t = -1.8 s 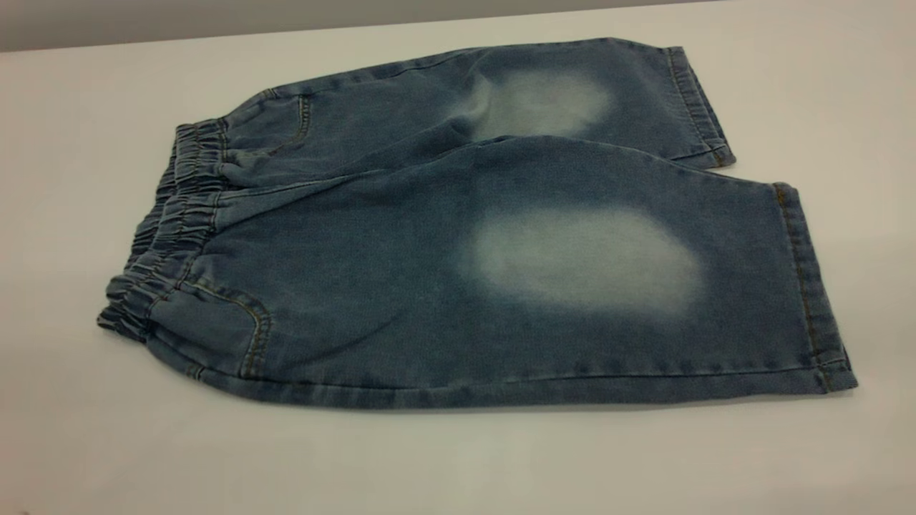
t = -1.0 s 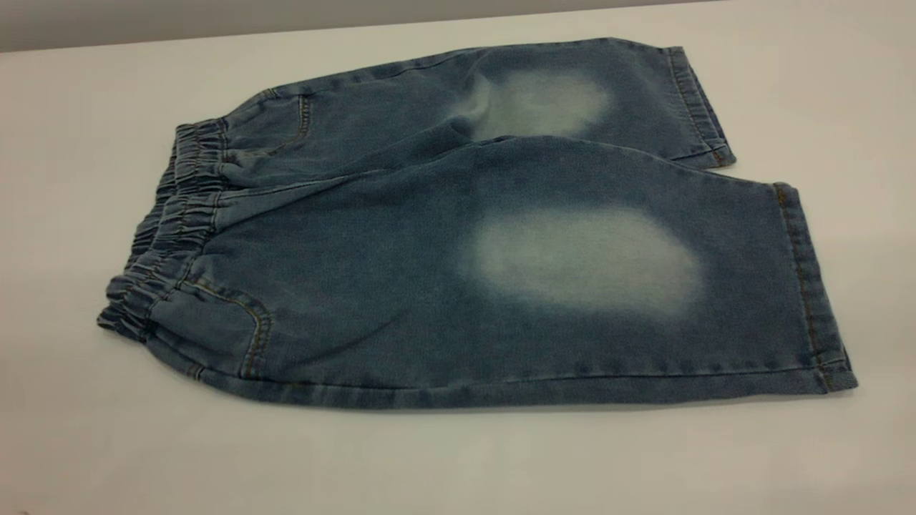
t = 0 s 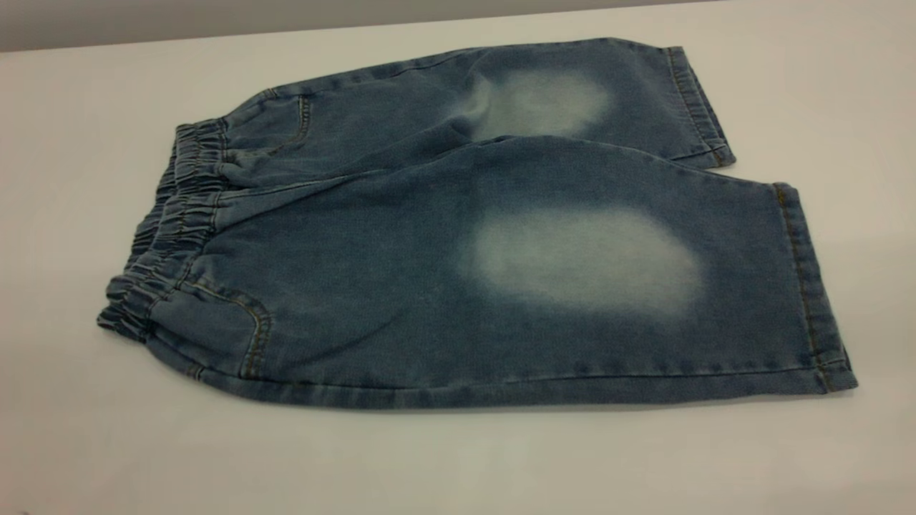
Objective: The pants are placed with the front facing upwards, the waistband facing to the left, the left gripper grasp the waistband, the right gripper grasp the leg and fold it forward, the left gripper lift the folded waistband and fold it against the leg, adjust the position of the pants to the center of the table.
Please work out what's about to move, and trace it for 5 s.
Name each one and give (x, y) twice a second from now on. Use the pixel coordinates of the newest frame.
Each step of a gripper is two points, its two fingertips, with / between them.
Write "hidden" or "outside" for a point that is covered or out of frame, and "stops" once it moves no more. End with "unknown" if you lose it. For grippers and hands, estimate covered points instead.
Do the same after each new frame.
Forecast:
robot's left gripper: outside outside outside outside outside/(5, 81) (16, 270)/(94, 242) (81, 297)/(153, 278) (87, 325)/(159, 307) (108, 318)/(138, 311) (116, 306)/(129, 303) (117, 300)/(125, 298)
robot's right gripper: outside outside outside outside outside (831, 68)/(888, 94) (809, 74)/(863, 101) (809, 75)/(863, 101) (809, 75)/(863, 102) (807, 78)/(861, 105) (799, 149)/(851, 178)

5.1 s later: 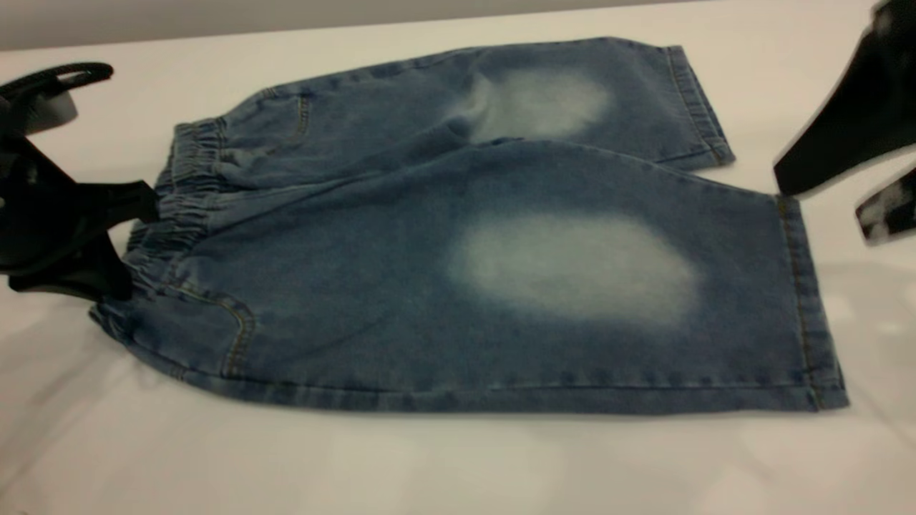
blue denim pants: (475, 236) (475, 236) (475, 236) (474, 236) (472, 236) (472, 236) (466, 234) (464, 215) (464, 174) (462, 145) (459, 124)
robot's left gripper: (117, 299)/(125, 298) (117, 299)/(125, 297) (117, 299)/(125, 298) (117, 299)/(125, 298) (117, 299)/(125, 298) (117, 299)/(125, 297) (113, 272)/(120, 271) (149, 203)/(157, 202) (195, 88)/(203, 87) (202, 6)/(209, 5) outside
robot's right gripper: (798, 198)/(851, 226) (790, 329)/(847, 351) (788, 395)/(844, 411) (781, 384)/(830, 397) (778, 380)/(798, 386) (784, 381)/(786, 382) (764, 347)/(765, 347) (737, 242)/(738, 243) (714, 152)/(715, 152) (706, 41)/(708, 42) outside

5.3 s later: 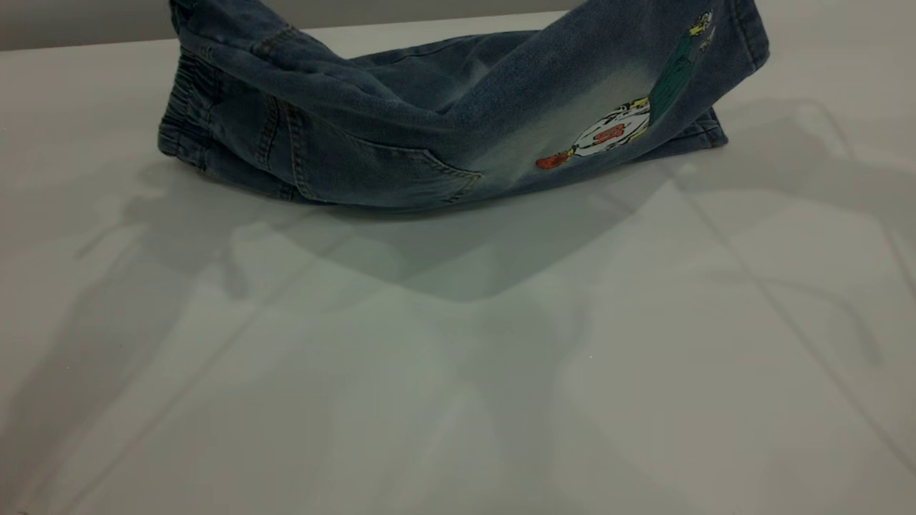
blue denim pants: (458, 112) (455, 102) (452, 92) (449, 88) (446, 84) (442, 85) (437, 92) stops
robot's left gripper: outside outside outside outside outside outside outside (185, 1)/outside (69, 78)/(128, 55) (98, 108)/(153, 81) (141, 111)/(189, 80)
robot's right gripper: outside outside outside outside (634, 11)/(635, 11) (632, 11)/(644, 15) (615, 6)/(657, 23) (606, 14)/(645, 35) (572, 30)/(618, 38) (571, 51)/(620, 52) (571, 52)/(619, 53)

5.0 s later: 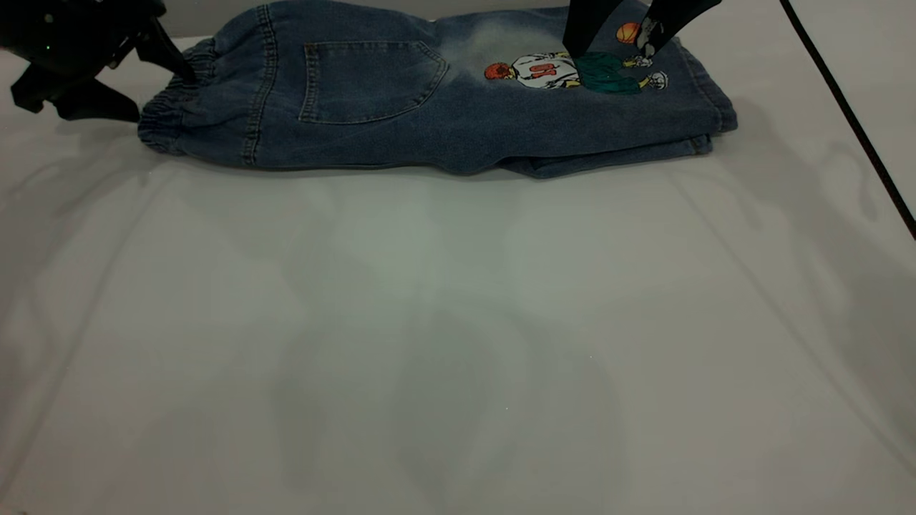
blue denim pants: (437, 92) (438, 92) (440, 92) (442, 92) (445, 92) (448, 92) (450, 92) (461, 90) (485, 83) (502, 82) (508, 83)
robot's left gripper: (141, 111)/(189, 80) (152, 133)/(197, 102) (172, 110)/(187, 99) (188, 97)/(191, 95) (199, 97)/(201, 95) (205, 98)/(208, 96) (210, 99)/(212, 97) (216, 49)/(219, 47) outside outside outside
robot's right gripper: (571, 52)/(619, 53) (571, 52)/(619, 53) (565, 49)/(613, 51) (500, 42)/(547, 46) (417, 93)/(467, 92) (440, 88)/(487, 77) (420, 69)/(466, 61) (424, 100)/(468, 91) (425, 104)/(469, 96) (443, 67)/(488, 56) (558, 17)/(605, 10)

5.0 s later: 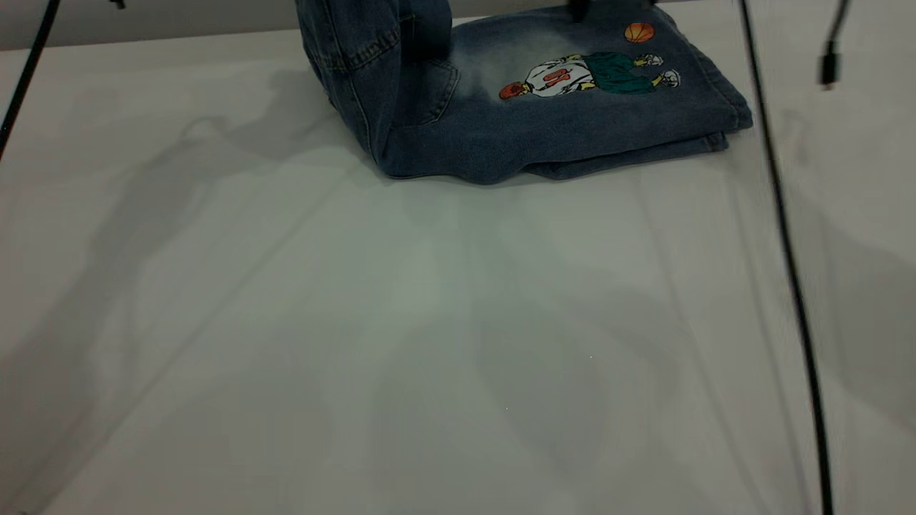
blue denim pants: (508, 83) (522, 83) (535, 83) (542, 83) (552, 84) (565, 87) (587, 89) (602, 90) stops
robot's left gripper: outside outside outside outside outside outside outside outside outside outside outside/(591, 10)
robot's right gripper: (568, 15)/(615, 7) (594, 67)/(639, 59) (593, 92)/(638, 85) (591, 92)/(635, 84) outside outside outside outside outside outside outside

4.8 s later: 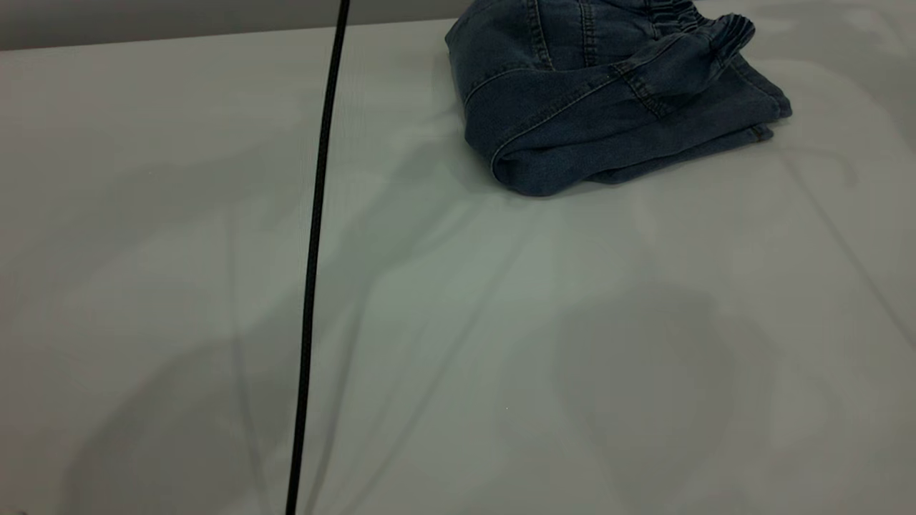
blue denim pants: (604, 90) (604, 90) (604, 90) (601, 96) (592, 108) (582, 120) (575, 136) (567, 157) (559, 175) (538, 162) (530, 143)
robot's left gripper: outside (564, 15)/(613, 23) (580, 60)/(626, 71) (561, 103)/(599, 120) (540, 128)/(573, 151) (508, 100)/(539, 125) (581, 88)/(620, 104) (566, 149)/(601, 167) (544, 186)/(568, 210) (515, 171)/(524, 203) (530, 108)/(542, 141)

